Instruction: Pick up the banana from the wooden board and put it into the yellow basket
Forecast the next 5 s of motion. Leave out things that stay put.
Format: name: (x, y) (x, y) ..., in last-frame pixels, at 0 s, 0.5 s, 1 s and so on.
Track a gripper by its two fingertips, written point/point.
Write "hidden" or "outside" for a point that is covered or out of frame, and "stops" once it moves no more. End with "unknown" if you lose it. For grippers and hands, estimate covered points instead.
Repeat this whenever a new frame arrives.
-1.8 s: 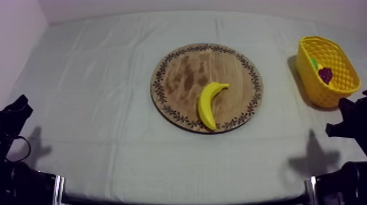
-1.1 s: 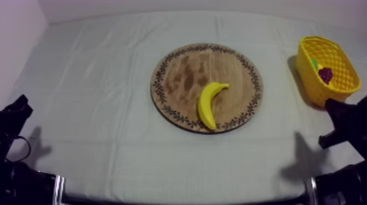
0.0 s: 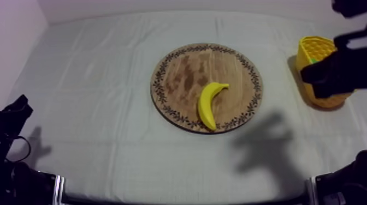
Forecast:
yellow banana: (209, 104) (209, 104) (209, 104) (209, 104) (209, 104) (209, 104) (209, 104) (209, 104) (210, 104) (216, 98) (227, 70)
robot's right gripper: (303, 70)/(304, 70) (265, 46)/(266, 46) (234, 28)/(235, 28) (224, 31)/(251, 27) (212, 45)/(258, 40) (202, 85)/(244, 78) (193, 100)/(231, 94) (186, 97)/(223, 94) (199, 97)/(217, 96) (205, 95)/(219, 94) (210, 77)/(225, 75)

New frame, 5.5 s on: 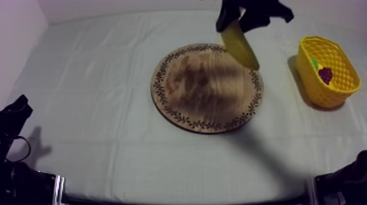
yellow banana: (238, 42) (281, 40) (323, 38) (341, 46) (343, 62) (335, 70) (332, 74) stops
robot's right gripper: (222, 26)/(239, 25) (249, 4)/(266, 4) (308, 16)/(321, 16) (343, 31)/(355, 32) (334, 51)/(346, 51) (317, 67)/(336, 67) (316, 59)/(345, 60) (330, 51)/(358, 54) (347, 63)/(364, 65) (347, 90)/(357, 89) (348, 101)/(349, 101)

